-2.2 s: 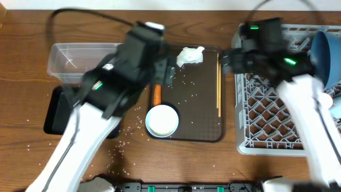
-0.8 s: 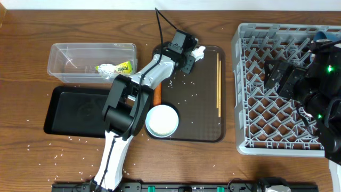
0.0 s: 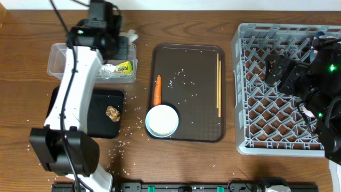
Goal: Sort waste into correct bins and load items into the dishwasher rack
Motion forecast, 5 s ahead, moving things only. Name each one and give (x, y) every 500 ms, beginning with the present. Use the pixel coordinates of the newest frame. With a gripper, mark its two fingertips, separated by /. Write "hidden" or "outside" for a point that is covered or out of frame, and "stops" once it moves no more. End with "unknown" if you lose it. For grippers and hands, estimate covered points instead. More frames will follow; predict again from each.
crumpled white napkin: (124, 39) (123, 63) (123, 67) stops
wooden chopstick: (217, 81) (217, 81) (217, 81) (217, 81) (217, 77) (216, 71) (215, 64) (220, 54) hidden hidden hidden
robot's left gripper: (115, 52)/(115, 52) (100, 63)/(118, 61) (95, 58)/(117, 56) (85, 76)/(118, 75) stops
robot's right gripper: (269, 57)/(302, 66) (264, 59)/(296, 66) (221, 68)/(243, 67) (206, 79)/(220, 80) (205, 85)/(216, 85) (209, 83)/(213, 84) (212, 80)/(212, 80) (258, 57)/(258, 57) (244, 74)/(250, 74) (216, 75)/(227, 73) (210, 84)/(220, 84)

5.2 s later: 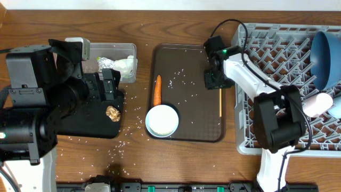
wooden chopstick: (220, 89) (214, 88) (235, 65) (249, 68) (248, 82) (246, 85) stops
light blue bowl: (162, 121) (162, 121) (162, 121) (162, 121) (162, 121) (162, 121) (162, 121) (162, 120) (161, 116) (161, 113) (158, 109)
white rice: (163, 122) (163, 122) (163, 122) (163, 122) (163, 122) (163, 122) (163, 122) (162, 120) (162, 117) (162, 114) hidden
robot's left gripper: (85, 76)/(118, 75) (85, 76)/(118, 75) (85, 76)/(118, 75) (85, 76)/(118, 75) (85, 76)/(118, 75) (89, 74)/(121, 73) (137, 103)/(161, 106) (166, 115)/(183, 119) (178, 120)/(184, 122) (177, 121)/(178, 121) (173, 109)/(173, 109)
robot's right gripper: (211, 86)/(221, 86) (213, 87)/(214, 87) (217, 69)/(217, 69) (257, 70)/(257, 70) (244, 75)/(260, 75) (244, 54)/(273, 53) (247, 49)/(275, 56) (247, 50)/(275, 59) stops

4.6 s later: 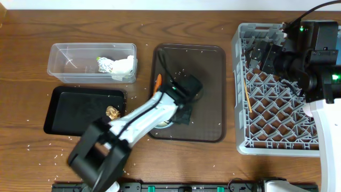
light blue bowl: (161, 113) (157, 108) (115, 100) (97, 101) (79, 102) (79, 102) (79, 102) (80, 102) (84, 101) (88, 98) (91, 95)
white rice: (161, 114) hidden (116, 102) (97, 113) (79, 123) (81, 122) (82, 121) stops
robot's left gripper: (176, 118)/(177, 118) (169, 110)/(170, 110) (131, 96)/(131, 96) (93, 97)/(93, 97) (83, 97)/(83, 96) (83, 96)/(83, 96) (83, 97)/(84, 97) (86, 98)/(86, 98) (89, 98)/(89, 98) (91, 97)/(91, 97) (93, 93)/(93, 93)

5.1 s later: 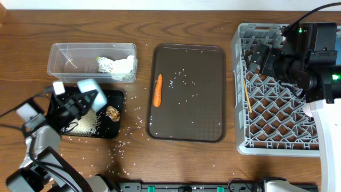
light blue bowl: (92, 94) (142, 68) (203, 68) (240, 53) (252, 63) (254, 71) (251, 76) (251, 76) (251, 76) (249, 77) (247, 78)
robot's left gripper: (97, 91)/(97, 91) (149, 66)/(150, 67) (212, 69)/(213, 69) (256, 52)/(256, 52) (266, 67)/(266, 67) (265, 68)/(265, 68) (257, 68)/(262, 69) (245, 65)/(248, 66) (223, 53)/(225, 53) (205, 27)/(210, 24) (131, 63)/(155, 55)
robot's right gripper: (246, 56)/(274, 65) (291, 50)/(319, 66) (313, 53)/(340, 74) (313, 54)/(338, 76) (311, 58)/(336, 80) (310, 59)/(336, 80) (310, 60)/(336, 82) (311, 60)/(336, 82) (303, 61)/(331, 79) (274, 60)/(301, 71) (218, 64)/(244, 64)

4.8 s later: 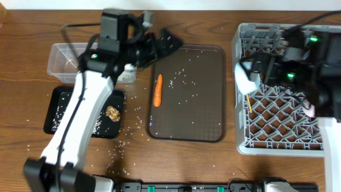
robot's left gripper: (163, 54)/(181, 43) (106, 70)/(136, 66) (93, 88)/(124, 85) (117, 89)/(139, 89) (148, 89)/(166, 92) (154, 94)/(169, 96) (161, 97)/(169, 98) (152, 97)/(160, 97) (149, 81)/(163, 82) (153, 90)/(165, 90) (158, 93)/(166, 93)
robot's right gripper: (240, 61)/(267, 64) (192, 68)/(217, 66) (156, 88)/(176, 84) (187, 62)/(209, 60) (241, 46)/(272, 50) (243, 49)/(273, 54) stops

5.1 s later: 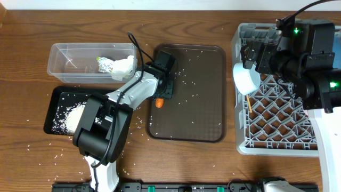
orange carrot: (161, 92) (158, 96) (119, 100) (96, 110) (97, 109) stops
robot's left gripper: (159, 93)/(165, 93) (155, 98)/(160, 99) (119, 103)/(124, 102) (89, 116)/(92, 112) (89, 117)/(100, 103) (76, 85)/(104, 80) (68, 95)/(104, 94) stops
robot's right gripper: (243, 50)/(273, 54) (243, 50)/(273, 54) (243, 50)/(273, 54) (243, 51)/(273, 56) (243, 51)/(273, 55) (251, 55)/(285, 55) (252, 71)/(285, 69) (248, 97)/(282, 83) (247, 105)/(281, 82) (230, 121)/(258, 105) (227, 120)/(253, 106)

